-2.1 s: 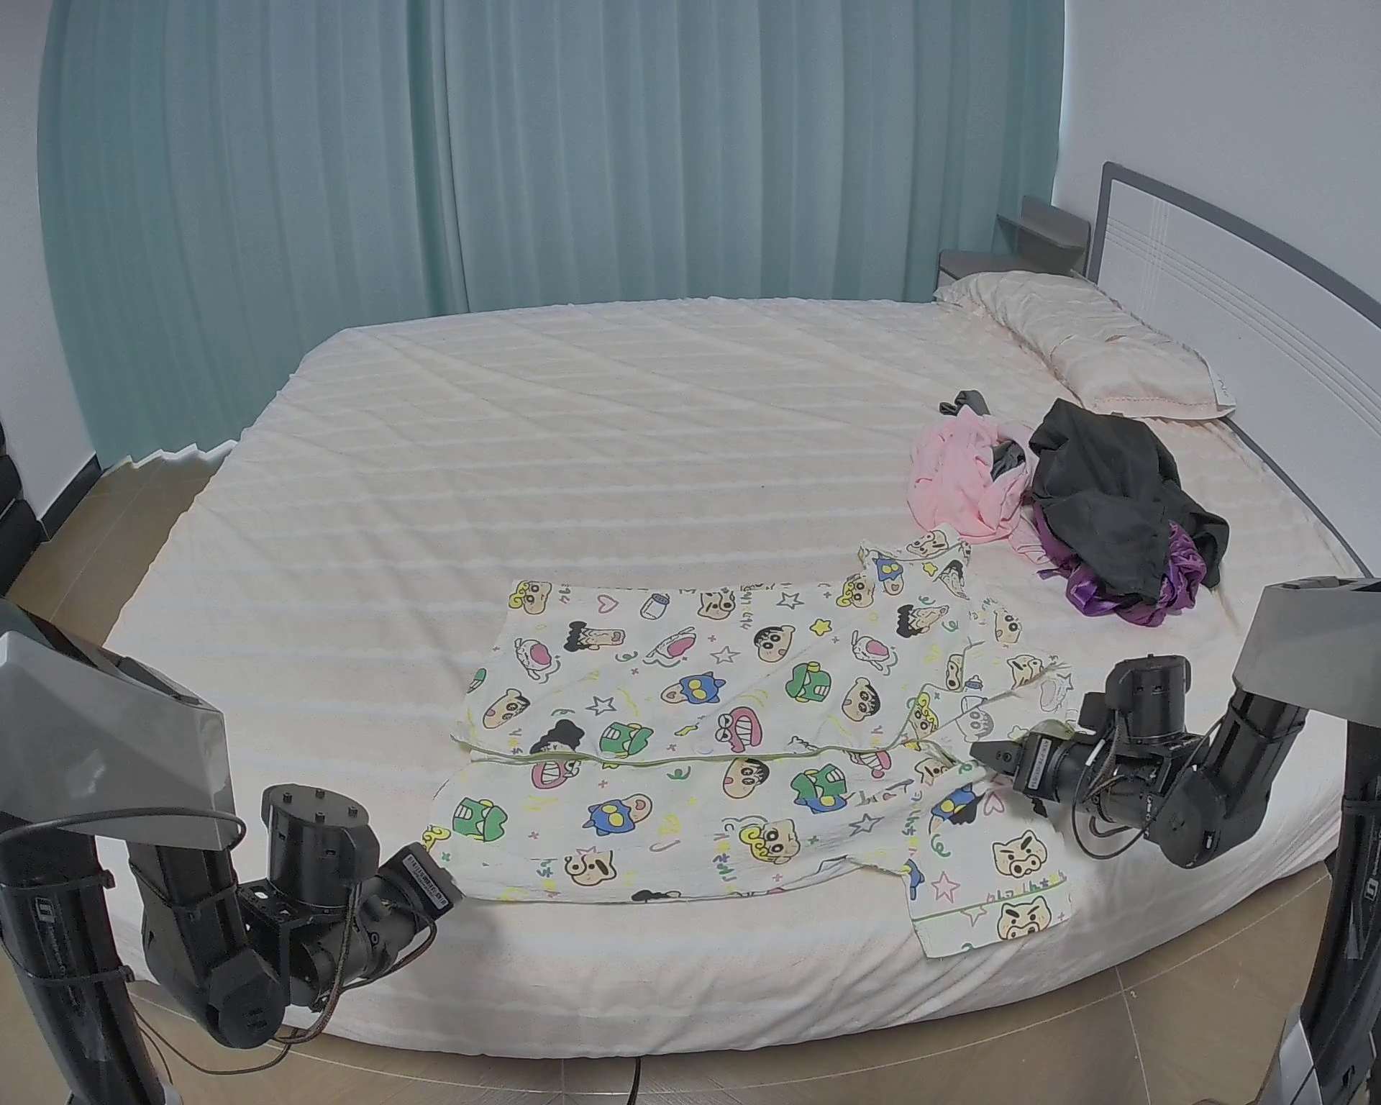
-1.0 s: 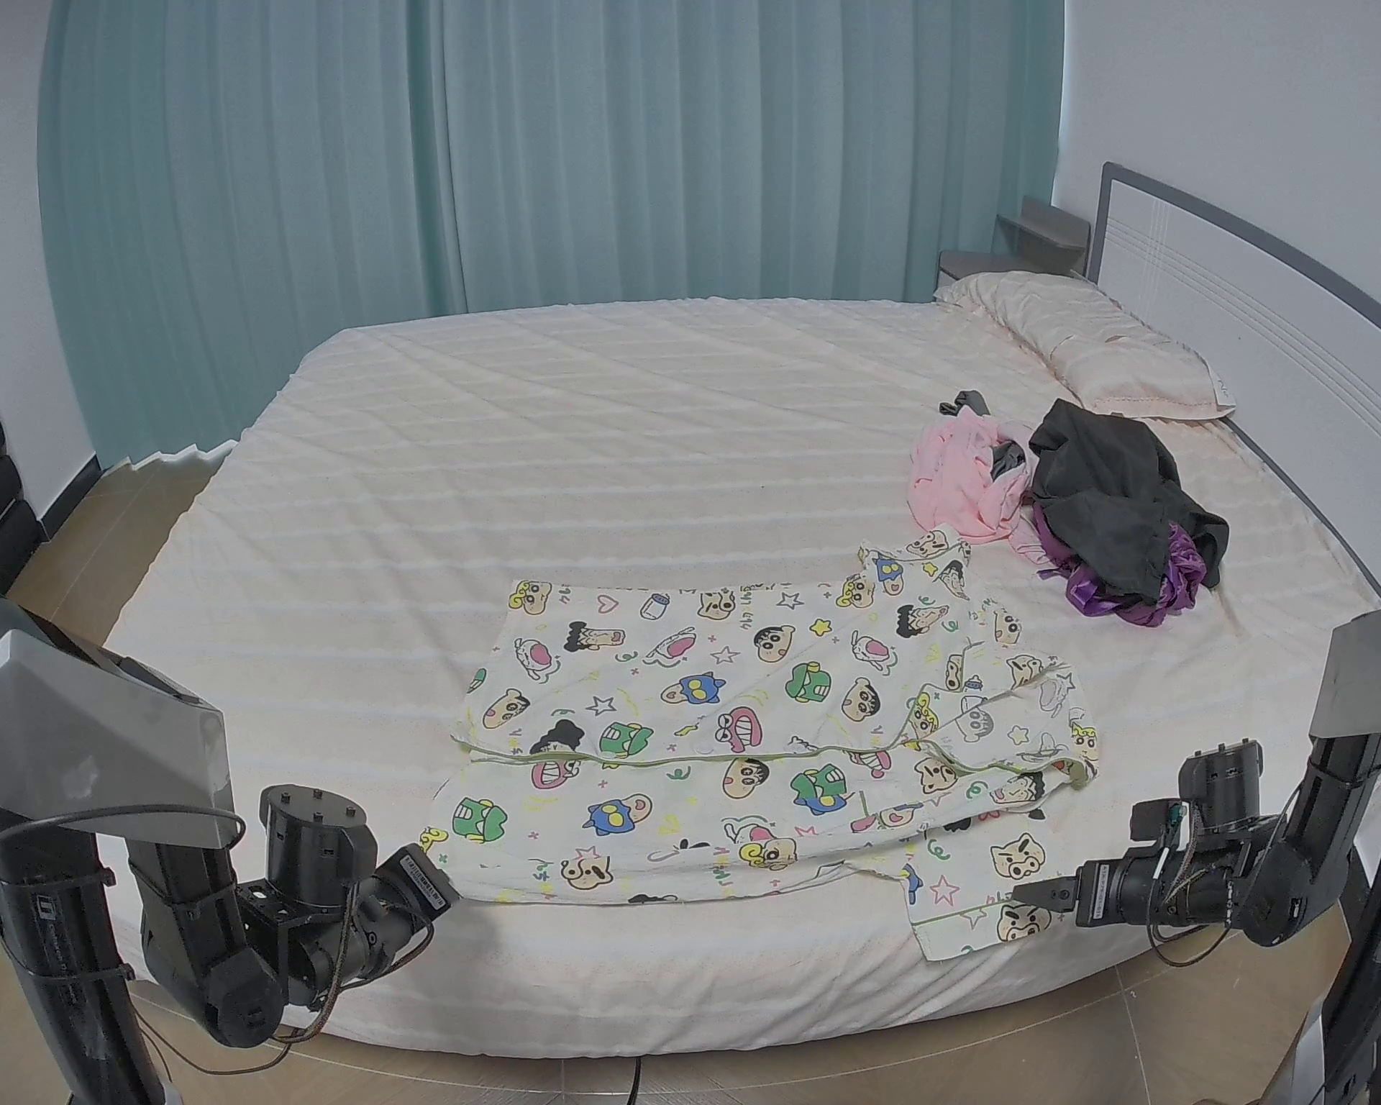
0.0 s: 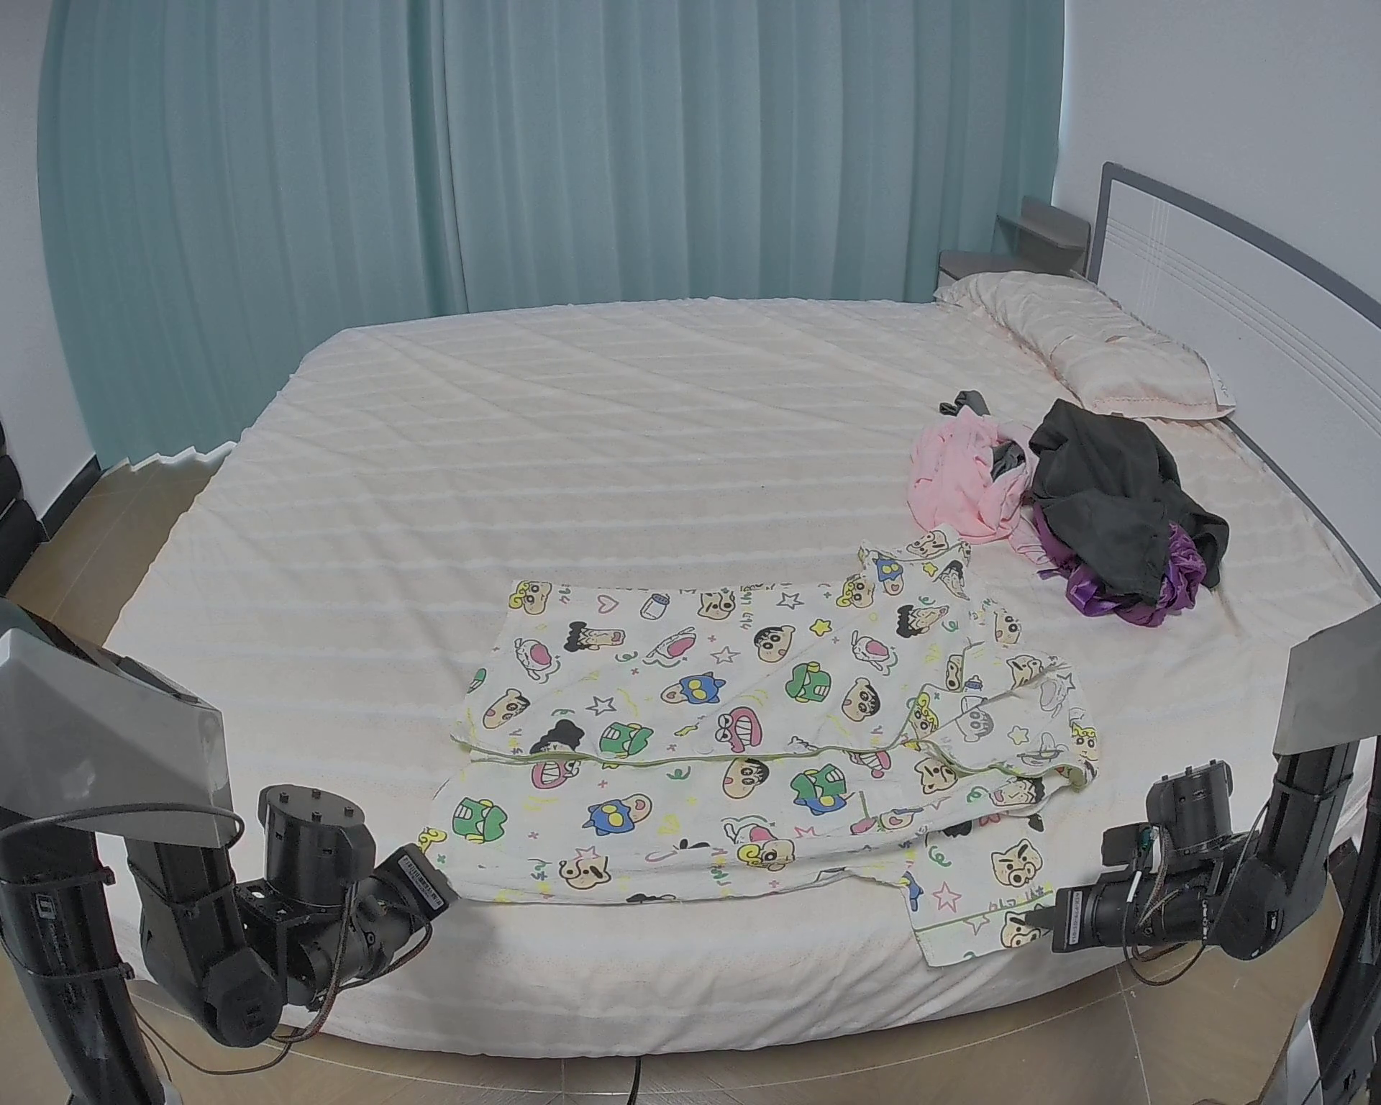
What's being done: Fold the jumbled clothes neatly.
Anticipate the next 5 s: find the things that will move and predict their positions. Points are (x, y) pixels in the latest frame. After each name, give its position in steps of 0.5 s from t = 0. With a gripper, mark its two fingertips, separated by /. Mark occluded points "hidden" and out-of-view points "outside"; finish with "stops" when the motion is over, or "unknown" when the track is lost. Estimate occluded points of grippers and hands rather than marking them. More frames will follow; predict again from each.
white cartoon-print pajama shirt: (777, 742) (777, 753) (779, 769) (781, 781) stops
robot's left gripper: (436, 879)/(440, 877) (427, 896)/(430, 894) (442, 932)/(446, 931) (445, 983)/(450, 982) (450, 1001)/(455, 1001) (445, 1039)/(450, 1038) (450, 1034)/(455, 1034) (441, 1004)/(542, 1010) (462, 1026)/(561, 1053) (470, 998)/(567, 1033) (490, 993)/(586, 1027)
robot's right gripper: (1030, 915)/(1033, 914) (1069, 935)/(1072, 934) (1113, 973)/(1116, 972) (1135, 974)/(1138, 974) (1140, 986)/(1143, 986) (1159, 1001)/(1162, 1000) (1160, 1002)/(1163, 1001) (1166, 928)/(1169, 928) (1172, 836)/(1175, 836) stops

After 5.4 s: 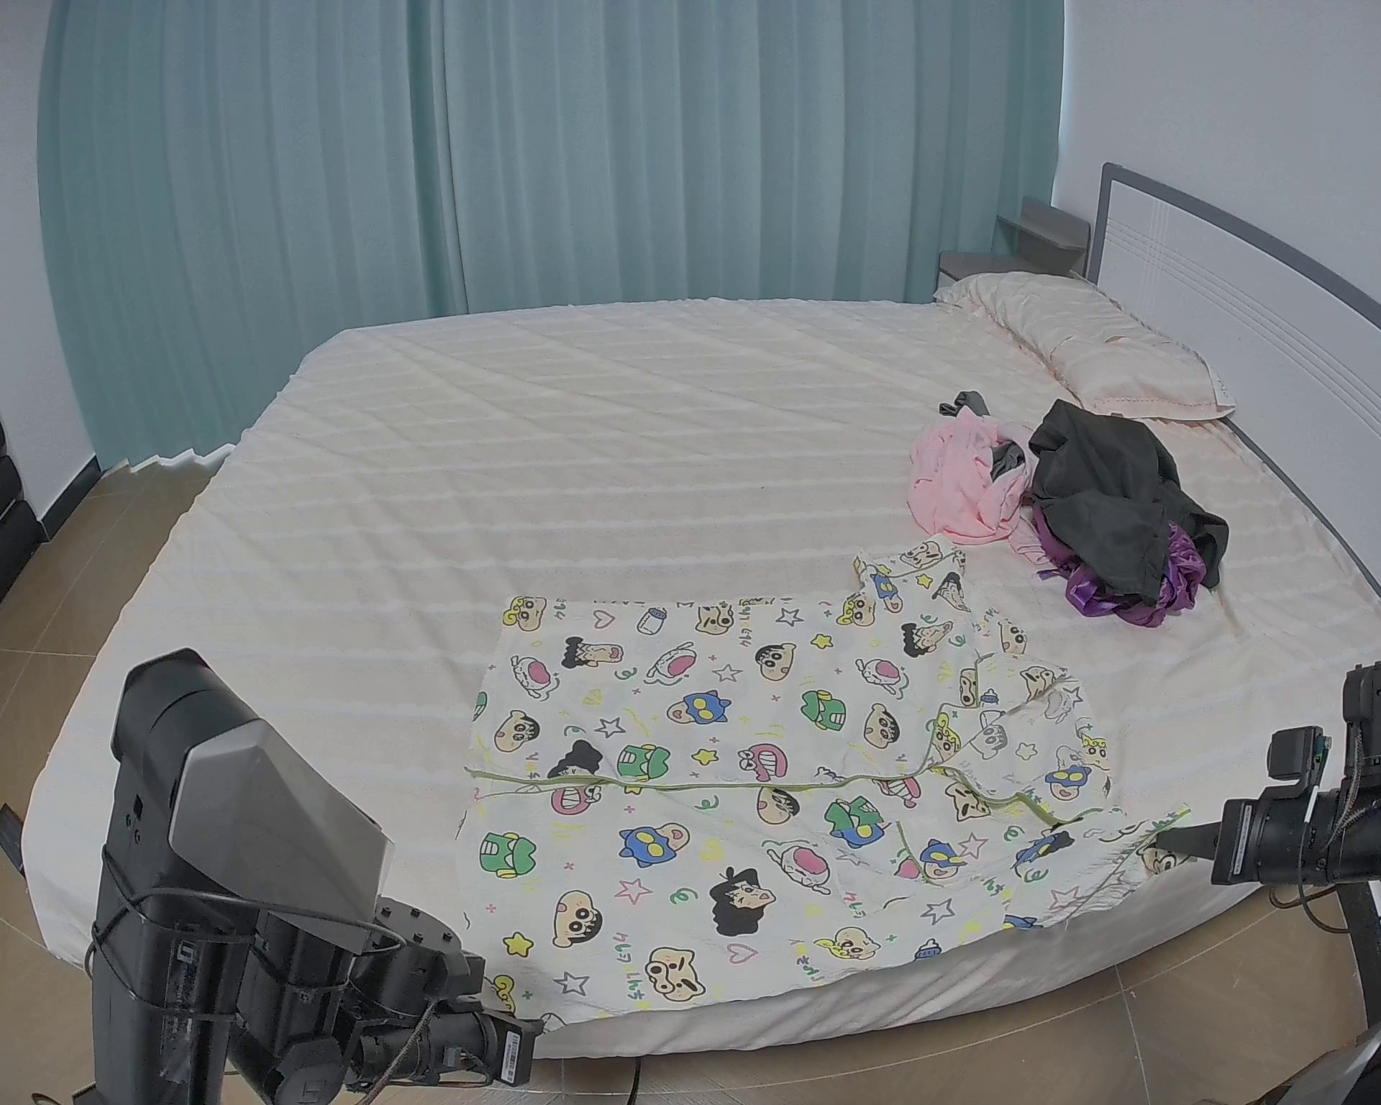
white cartoon-print pajama shirt: (788, 788) (788, 788) (786, 788) (787, 785) (790, 752) (791, 728) stops
robot's left gripper: (524, 1017)/(539, 1023) (520, 1015)/(524, 1016) (500, 1010)/(505, 1010) (485, 990)/(489, 990) (487, 830)/(491, 827) (483, 726)/(486, 723) (499, 720)/(502, 717) (467, 763)/(524, 685) (422, 811)/(480, 724) (423, 839)/(481, 747) (423, 841)/(481, 749)
robot's right gripper: (1161, 837)/(1163, 837) (1160, 847)/(1162, 847) (1155, 873)/(1158, 873) (1147, 876)/(1150, 876) (1145, 803)/(1148, 804) (1110, 723)/(1112, 724) (1056, 679)/(1058, 681) (1020, 646)/(1071, 709) (1031, 655)/(1071, 736) (999, 673)/(1042, 749) (1019, 719)/(1028, 731)

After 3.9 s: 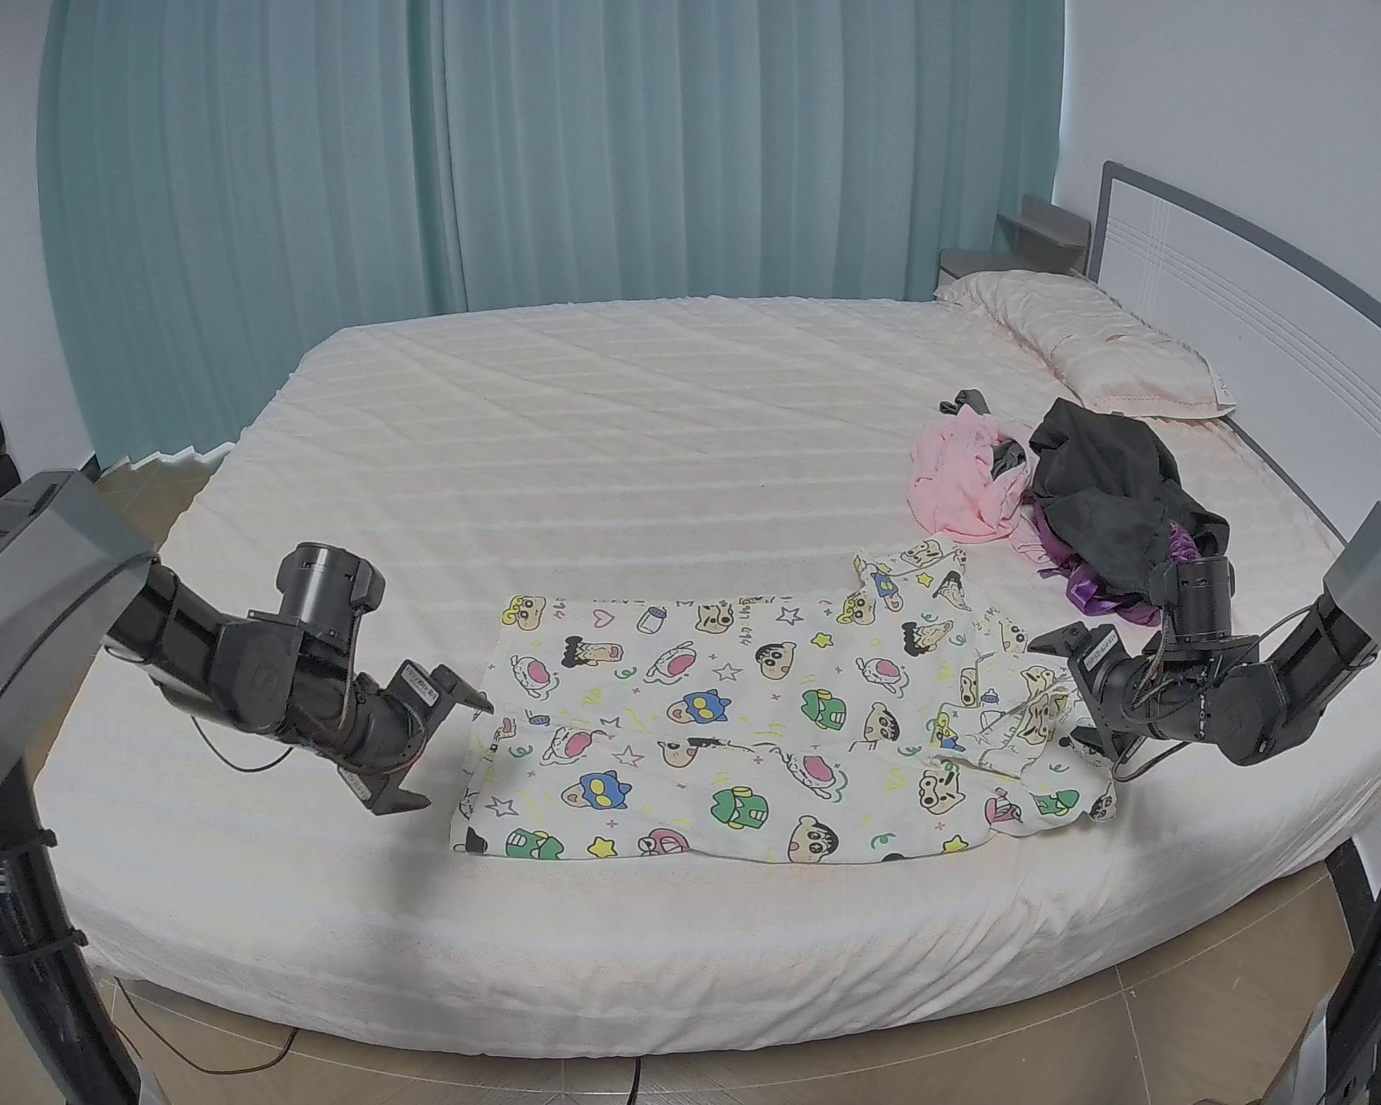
white cartoon-print pajama shirt: (788, 725) (788, 725) (788, 725) (788, 725) (788, 725) (788, 725) (788, 725) (788, 726) (789, 729) (789, 732) (791, 759)
robot's left gripper: (430, 797)/(489, 712) (422, 839)/(481, 747) (423, 842)/(481, 750) (420, 838)/(478, 746) (431, 861)/(490, 769) (434, 870)/(491, 780) (439, 880)/(496, 792) (441, 885)/(498, 799) (446, 895)/(504, 808) (450, 889)/(506, 800) (449, 886)/(506, 796)
robot's right gripper: (1034, 648)/(1074, 729) (1004, 670)/(1047, 748) (1010, 700)/(1034, 738) (1038, 723)/(1040, 726) (1050, 731)/(1053, 734) (1048, 769)/(1058, 780) (1039, 754)/(1100, 825) (1005, 739)/(1067, 810) (1023, 752)/(1073, 819) (1052, 721)/(1094, 796) (1050, 704)/(1091, 781)

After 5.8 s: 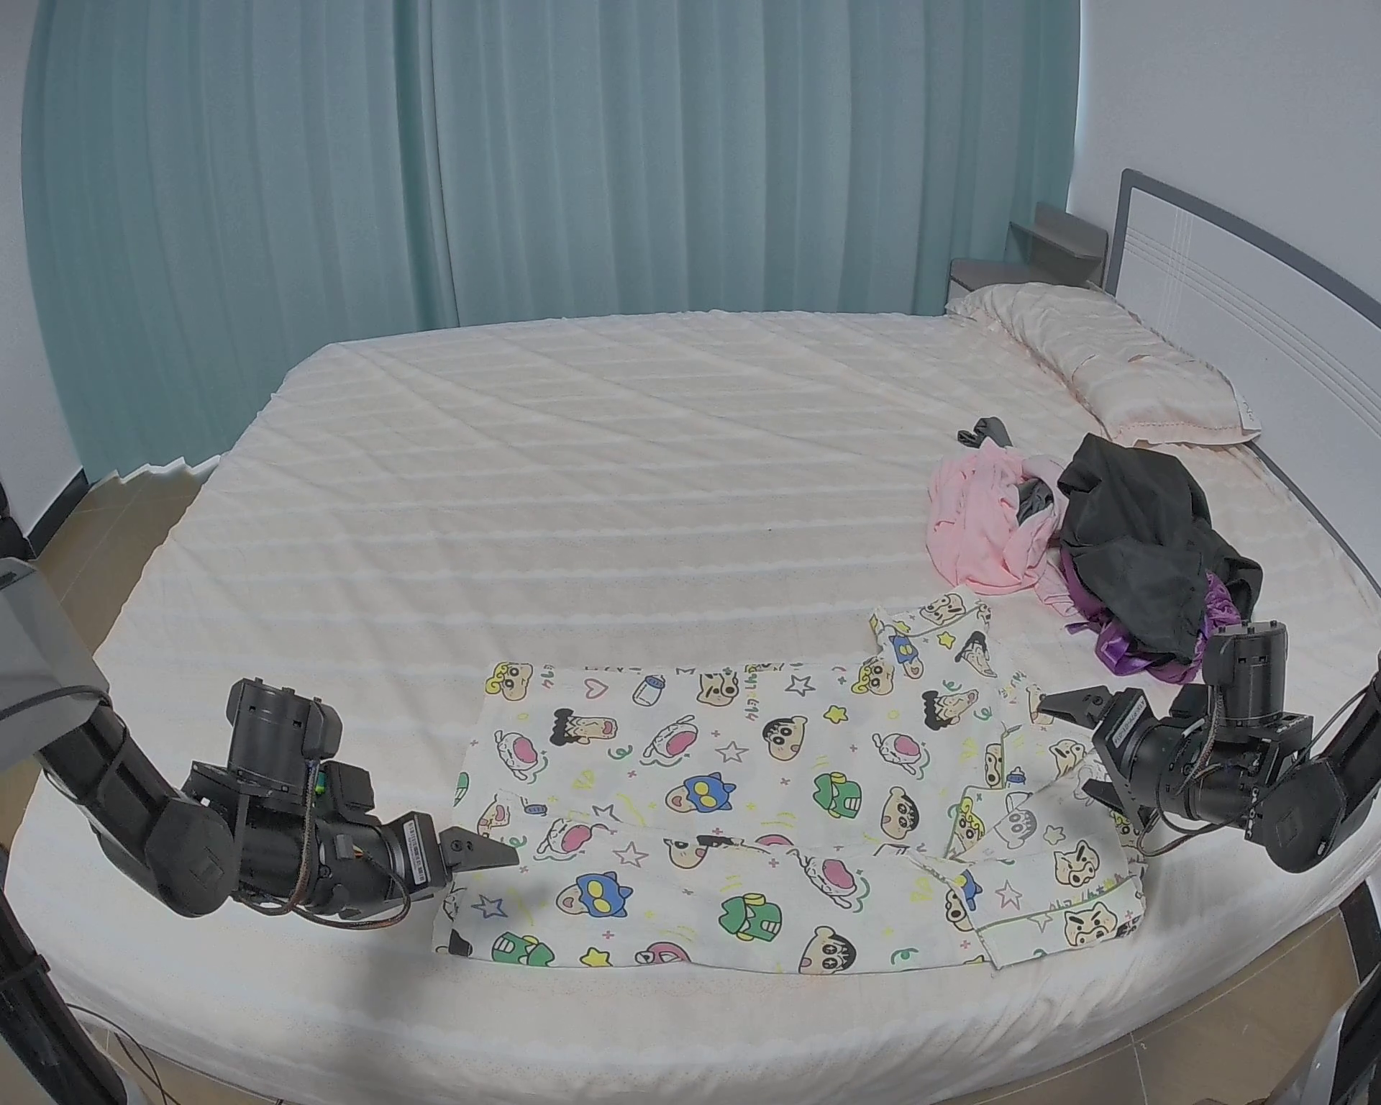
robot's left gripper: (432, 892)/(514, 860) (444, 901)/(525, 871) (442, 909)/(523, 881) (469, 928)/(473, 927) (453, 953)/(467, 949) (418, 923)/(501, 895) (458, 911)/(543, 892) (490, 917)/(504, 914) (476, 936)/(480, 935) (438, 939)/(514, 924) (435, 849)/(520, 823)

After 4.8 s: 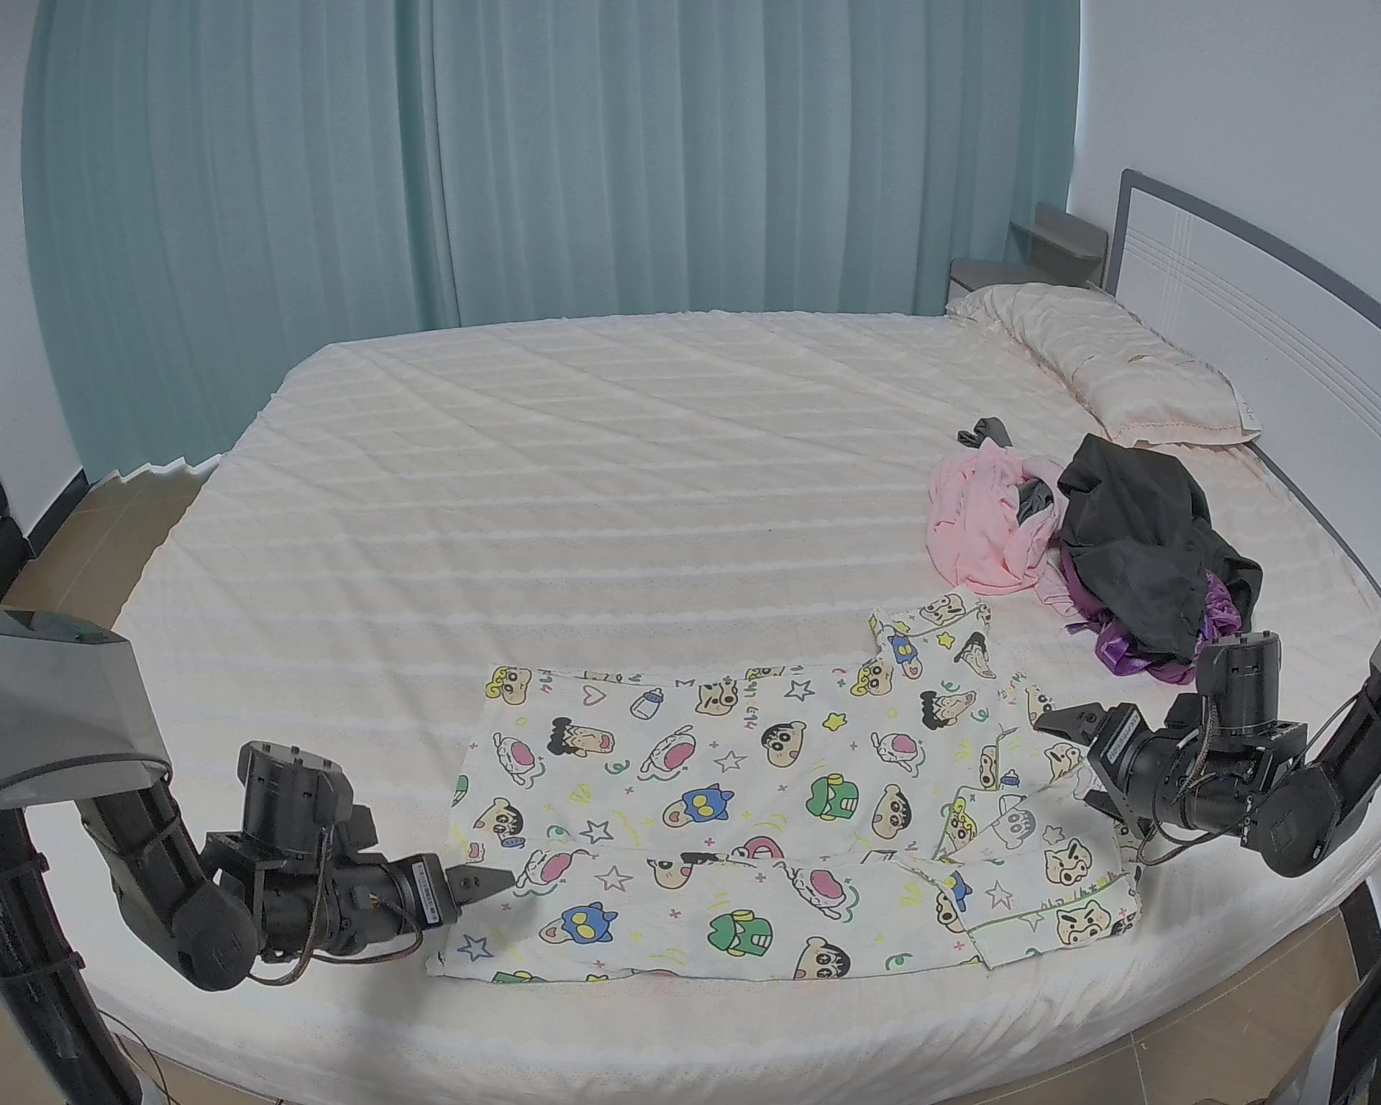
robot's left gripper: (424, 905)/(510, 883) (459, 839)/(545, 818) (485, 860)/(530, 853) (503, 862)/(507, 862) (502, 859)/(505, 858) (501, 856)/(504, 856) (494, 857)/(498, 856) (470, 871)/(474, 870) (464, 865)/(468, 864) (492, 856)/(497, 855) (452, 861)/(526, 829)
robot's right gripper: (1040, 723)/(1088, 794) (1042, 743)/(1097, 803) (1067, 789)/(1131, 821) (1063, 814)/(1121, 826) (1059, 798)/(1115, 806) (1031, 848)/(1090, 844) (1060, 849)/(1062, 849) (1079, 802)/(1081, 802) (1066, 795)/(1069, 795) (1048, 781)/(1051, 781) (1020, 769)/(1069, 778)

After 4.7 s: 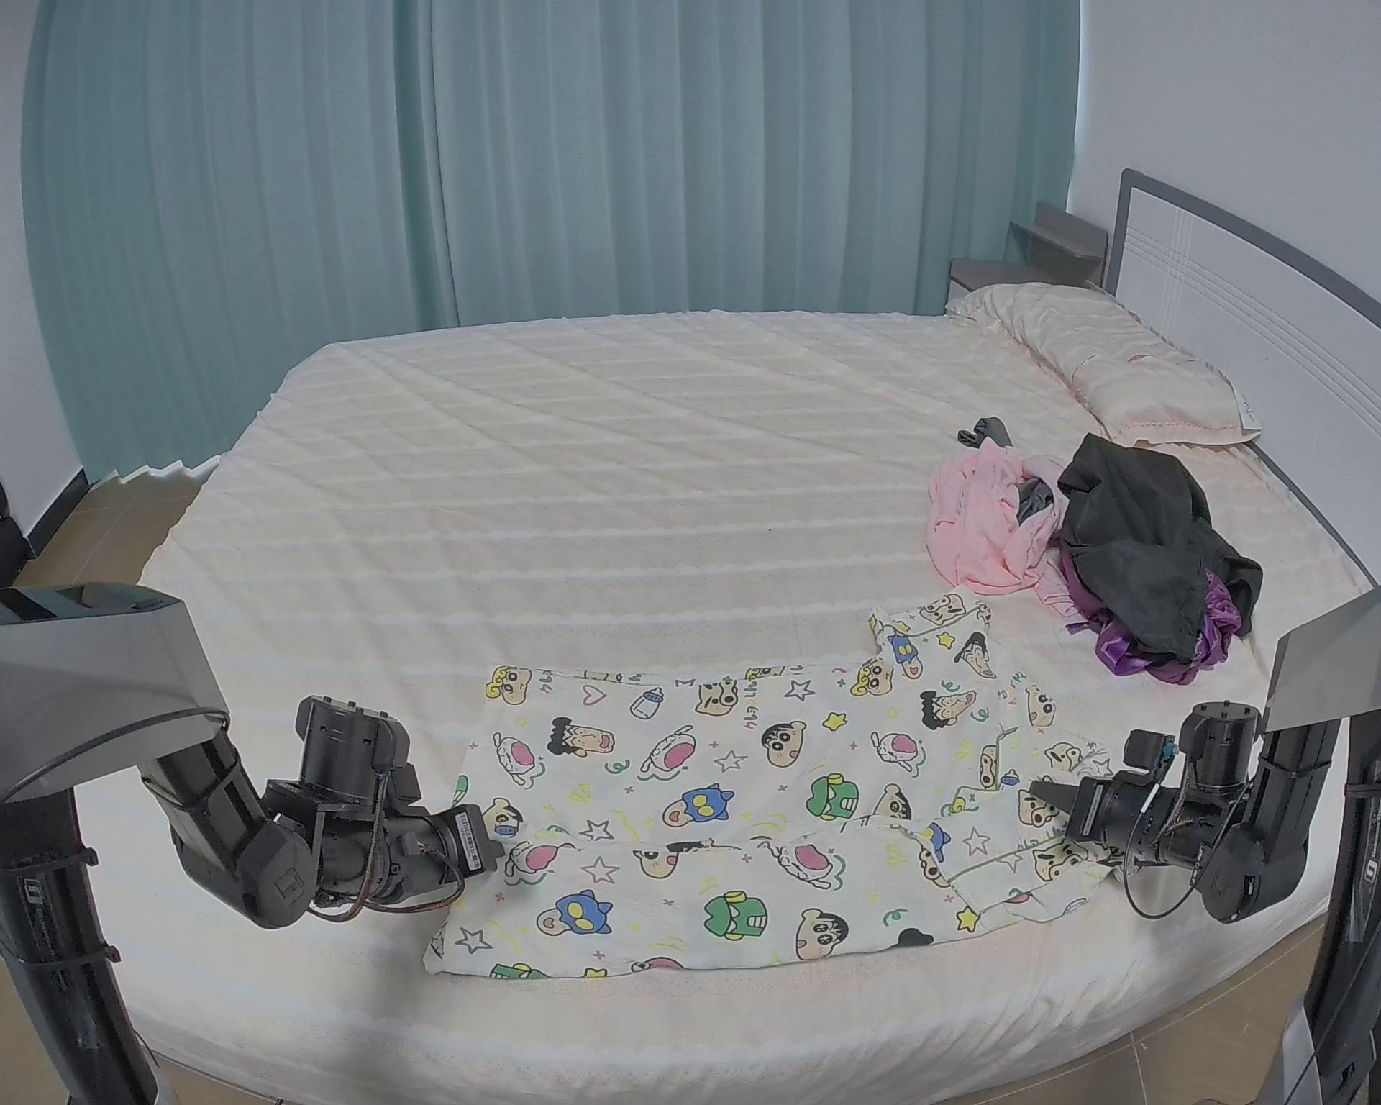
white cartoon-print pajama shirt: (783, 807) (784, 807) (785, 807) (759, 819) (725, 833) (725, 874) stops
robot's left gripper: (495, 851)/(499, 849) (422, 864)/(499, 819) (386, 854)/(456, 795) (400, 860)/(470, 799) (404, 855)/(473, 791) (392, 830)/(460, 765) (386, 722)/(461, 674) (402, 744)/(479, 719) (440, 734)/(444, 733) (433, 702)/(436, 700) (428, 702)/(432, 700)
robot's right gripper: (1035, 785)/(1038, 785) (1045, 741)/(1098, 763) (1087, 696)/(1126, 750) (1084, 694)/(1123, 748) (1076, 702)/(1117, 755) (1071, 710)/(1112, 762) (1071, 711)/(1111, 763) (1064, 717)/(1105, 769) (1046, 723)/(1089, 773) (979, 656)/(1031, 709) (901, 659)/(969, 693)

